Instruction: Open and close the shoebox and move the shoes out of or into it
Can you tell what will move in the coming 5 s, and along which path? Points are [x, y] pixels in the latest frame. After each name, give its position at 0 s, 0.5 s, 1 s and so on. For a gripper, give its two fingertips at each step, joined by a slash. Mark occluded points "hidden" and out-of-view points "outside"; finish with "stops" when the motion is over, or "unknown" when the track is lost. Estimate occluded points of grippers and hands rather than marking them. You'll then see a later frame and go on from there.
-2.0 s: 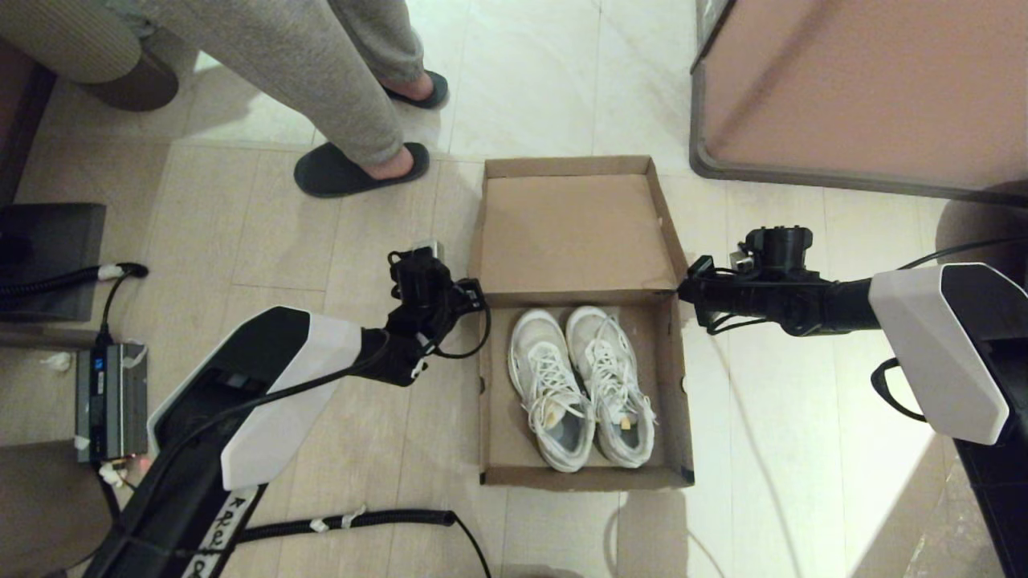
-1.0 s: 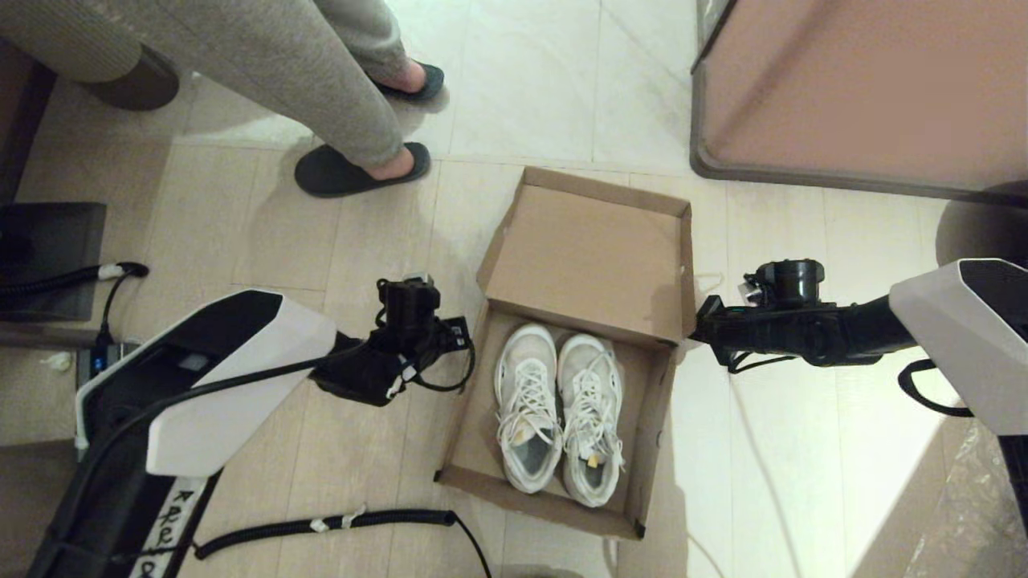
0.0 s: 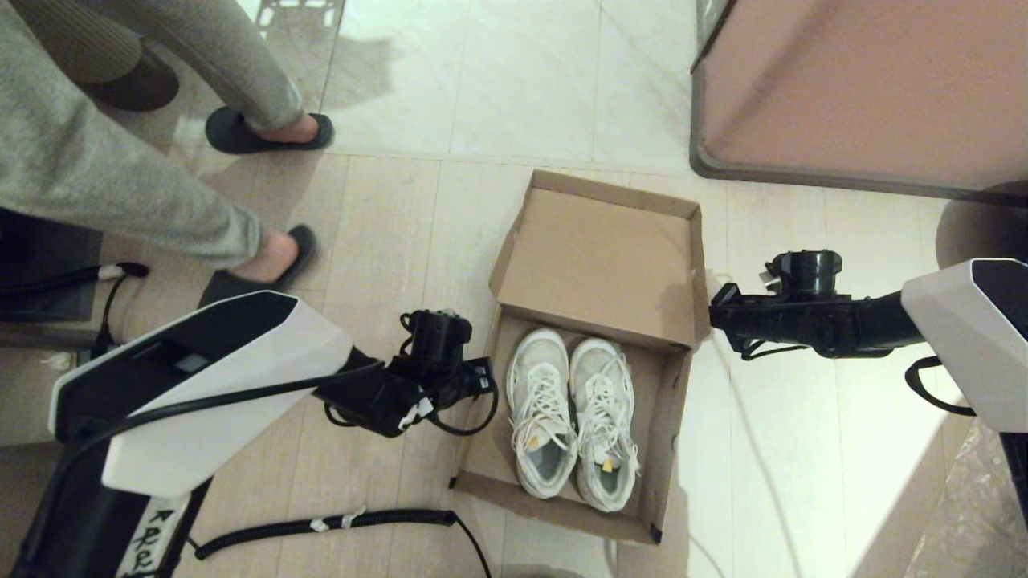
brown cardboard shoebox: [585, 355] [591, 356] [591, 356] [596, 340] [599, 331] [599, 329] [604, 315] [610, 306] [616, 306] stops
robot's left gripper: [475, 377]/[477, 377] [478, 386]/[480, 386] [480, 387]/[481, 387] [480, 387]/[482, 387] [480, 389]/[482, 389] [480, 390]/[481, 390] [480, 391]/[482, 391] [481, 391]/[483, 391] [483, 391]/[485, 391] [462, 362]/[464, 362] [435, 261]/[437, 261]
robot's right gripper: [690, 310]/[691, 311] [695, 285]/[695, 287] [691, 280]/[691, 281] [704, 254]/[703, 256] [703, 256]/[703, 258] [699, 258]/[698, 260] [690, 257]/[689, 259] [693, 235]/[692, 237] [705, 210]/[704, 212] [715, 196]/[714, 199] [714, 199]/[713, 202]

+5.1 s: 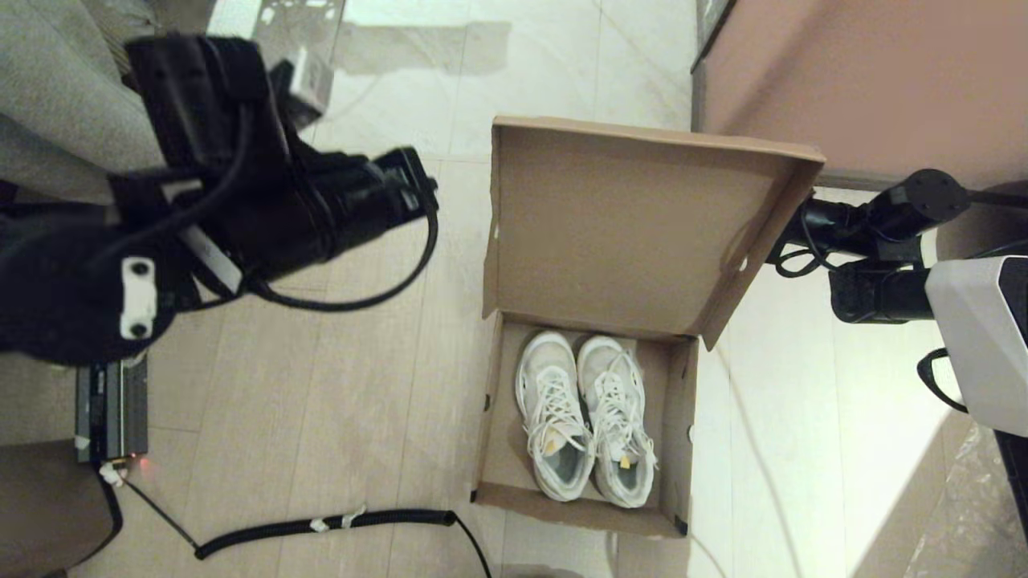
brown cardboard shoebox: [620, 308] [620, 311] [619, 313] [618, 314] [618, 315] [621, 317] [622, 319] [616, 327] [610, 341] [604, 374] [602, 411]
robot's left gripper: [430, 190]/[433, 189] [450, 41]/[453, 40] [493, 103]/[495, 102] [489, 99]/[491, 98] [466, 95]/[468, 94] [480, 147]/[482, 147] [478, 138]/[480, 138] [395, 43]/[398, 43] [432, 54]/[434, 54] [493, 141]/[495, 141] [578, 186]/[580, 186]
robot's right gripper: [714, 199]/[713, 201] [721, 192]/[720, 195] [725, 197]/[724, 200] [720, 197]/[720, 200] [720, 194]/[719, 197] [725, 191]/[724, 194] [727, 186]/[726, 190] [731, 188]/[730, 192] [738, 195]/[737, 199] [732, 238]/[732, 242] [750, 269]/[750, 273]

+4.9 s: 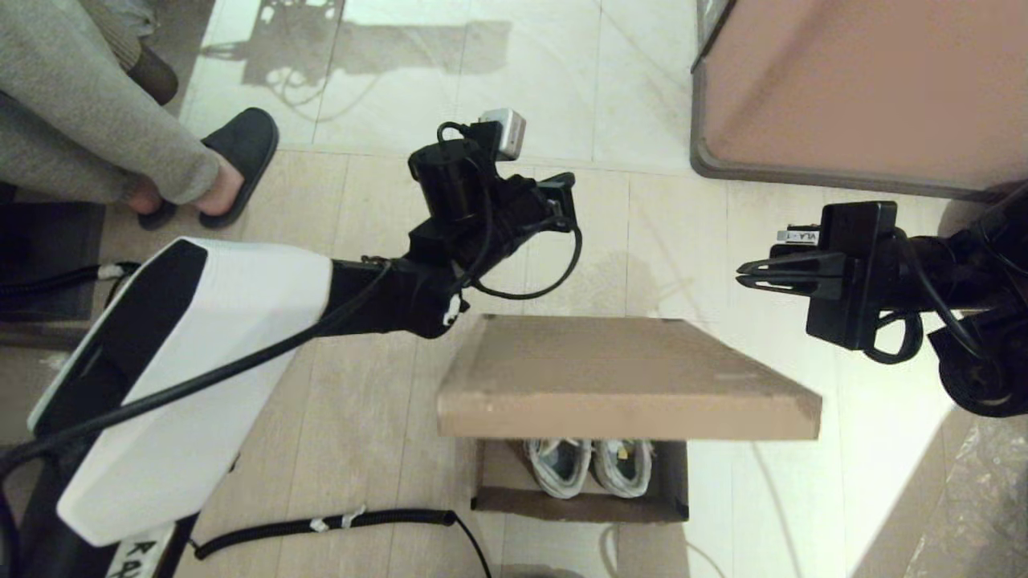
brown cardboard shoebox: [604, 409] [586, 421] stops
robot's left gripper: [572, 181]/[574, 182] [584, 203]/[586, 203] [510, 225]/[512, 225] [418, 309]/[420, 310] [338, 365]/[340, 365] [229, 430]/[232, 430] [171, 530]/[174, 530] outside outside outside outside
robot's right gripper: [745, 268]/[745, 272] [772, 265]/[770, 268] [807, 256]/[806, 258] [770, 420]/[771, 420] [779, 488]/[781, 488] [881, 510]/[884, 509] outside outside outside outside outside

